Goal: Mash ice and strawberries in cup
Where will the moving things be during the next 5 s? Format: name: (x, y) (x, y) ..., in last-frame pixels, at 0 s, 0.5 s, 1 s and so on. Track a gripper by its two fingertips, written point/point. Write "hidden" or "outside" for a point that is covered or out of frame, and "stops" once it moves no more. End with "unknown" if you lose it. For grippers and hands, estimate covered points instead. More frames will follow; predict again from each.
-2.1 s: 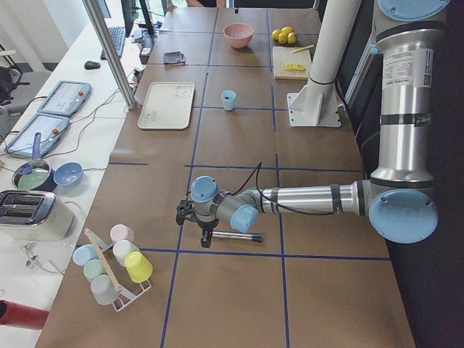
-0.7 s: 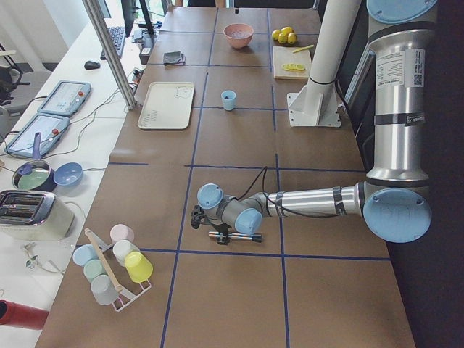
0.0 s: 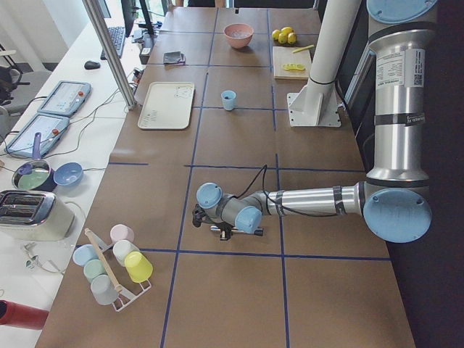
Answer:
steel muddler with black tip: (236, 231) (226, 185) (220, 125) (226, 83) (227, 68) (225, 71) (223, 75) (225, 78) (227, 81) stops
robot's left gripper: (231, 235)/(232, 229) (221, 194)/(222, 188) (212, 127)/(216, 122) (220, 76)/(224, 72) (223, 65)/(227, 62) (220, 68)/(224, 65) (220, 72)/(224, 70) (222, 73)/(226, 71) (223, 78)/(226, 75) stops

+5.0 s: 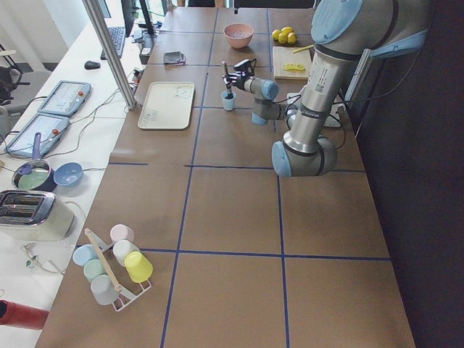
steel muddler with black tip: (228, 81) (231, 67) (230, 69) (222, 102) (215, 137) (216, 178) (218, 212) (223, 233) (225, 239) stops
robot's left gripper: (224, 78)/(228, 75) (225, 61)/(229, 59) (228, 58)/(232, 56) (224, 95)/(227, 93) (208, 133)/(211, 128) (208, 192)/(210, 186) (216, 235)/(217, 228) (218, 242)/(219, 235) stops

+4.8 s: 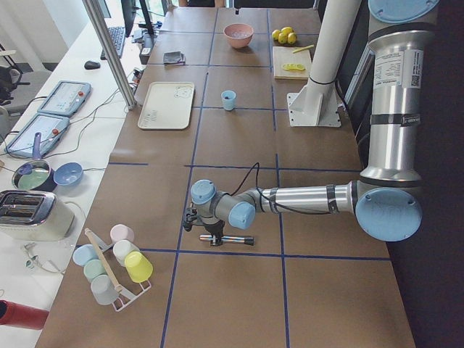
robot's left gripper: (221, 244)/(222, 238) (222, 242)/(223, 235) (222, 242)/(223, 235) (220, 243)/(223, 225) (223, 224)/(227, 203) (219, 227)/(225, 204) (217, 234)/(223, 210) (217, 226)/(222, 200) (216, 232)/(221, 207) (214, 242)/(219, 216) (212, 250)/(218, 224)
robot's right gripper: (238, 15)/(240, 9) (238, 15)/(240, 9) (238, 15)/(240, 9) (238, 15)/(240, 9) (238, 15)/(240, 9) (238, 15)/(240, 9) (239, 16)/(240, 10) (240, 14)/(240, 8) (244, 3)/outside stops

